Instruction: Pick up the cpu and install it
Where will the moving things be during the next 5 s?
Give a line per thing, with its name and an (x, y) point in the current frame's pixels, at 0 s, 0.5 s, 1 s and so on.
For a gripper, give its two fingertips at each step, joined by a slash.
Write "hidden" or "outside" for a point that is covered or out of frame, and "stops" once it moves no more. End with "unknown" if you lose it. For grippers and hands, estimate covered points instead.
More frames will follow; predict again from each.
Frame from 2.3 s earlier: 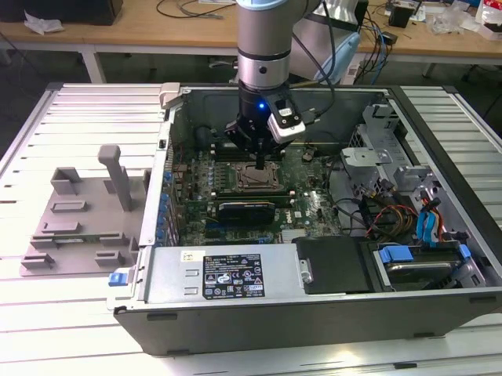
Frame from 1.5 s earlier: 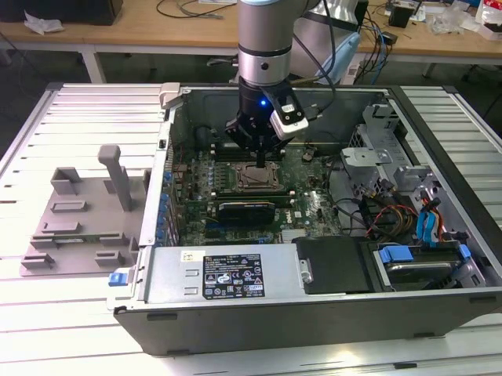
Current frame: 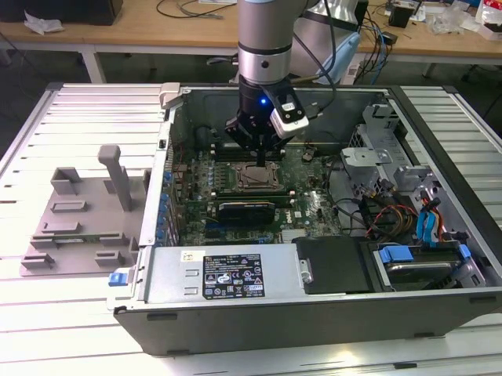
gripper: (261, 165)/(261, 165) (261, 166)/(261, 166) (262, 168)/(261, 168) (262, 171)/(262, 171) (263, 176)/(262, 176) (262, 179)/(262, 179) (260, 181)/(259, 181) (258, 182)/(257, 182) (256, 182)/(255, 182) (254, 183)/(254, 183) (252, 184)/(252, 184)

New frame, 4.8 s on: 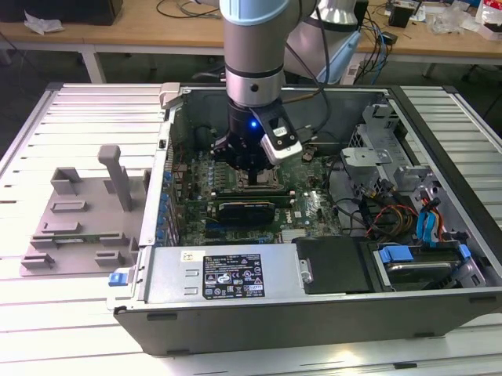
gripper: (253, 183)/(253, 183) (251, 185)/(250, 185) (248, 186)/(248, 186) (247, 188)/(247, 188) (246, 189)/(246, 189) stops

